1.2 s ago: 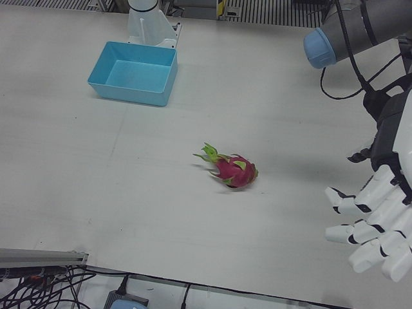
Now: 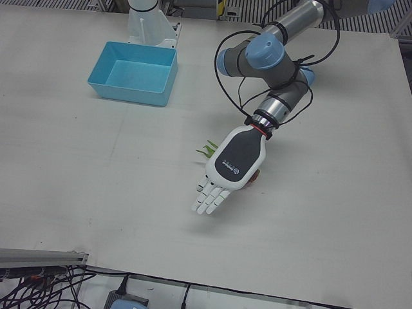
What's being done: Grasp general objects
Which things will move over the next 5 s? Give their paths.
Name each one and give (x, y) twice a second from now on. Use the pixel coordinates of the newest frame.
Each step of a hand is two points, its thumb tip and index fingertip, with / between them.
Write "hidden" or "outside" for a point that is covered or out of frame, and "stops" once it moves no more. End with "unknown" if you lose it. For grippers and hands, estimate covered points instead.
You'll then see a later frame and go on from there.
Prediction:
pink dragon fruit with green leaves: (234, 167) (234, 167) (234, 167) (234, 167) (233, 166) (232, 164) (207, 148) (182, 133) (155, 102) (126, 55) (118, 37)
white five-fingered robot hand: (220, 162)/(198, 189) (226, 162)/(207, 189) (232, 162)/(216, 189) (237, 163)/(225, 189) (236, 162)/(224, 187) (232, 159)/(221, 184) (206, 142)/(192, 166) (179, 125)/(163, 148) (154, 98)/(135, 114) (130, 59)/(110, 60) (122, 41)/(101, 39)

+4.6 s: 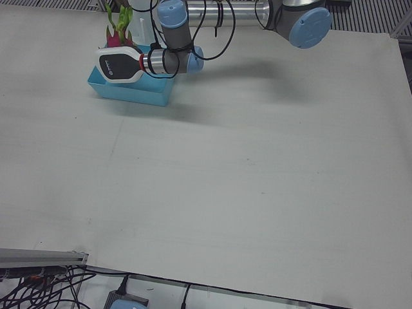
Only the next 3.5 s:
pink dragon fruit with green leaves: (121, 46) (118, 35) (117, 30) (119, 35) (120, 47) (121, 60) stops
white five-fingered robot hand: (126, 52)/(106, 50) (122, 39)/(100, 36) (119, 32)/(94, 28) (119, 34)/(87, 30) (136, 83)/(105, 84) (155, 134)/(125, 141) (248, 162)/(238, 196) (312, 176)/(317, 228)

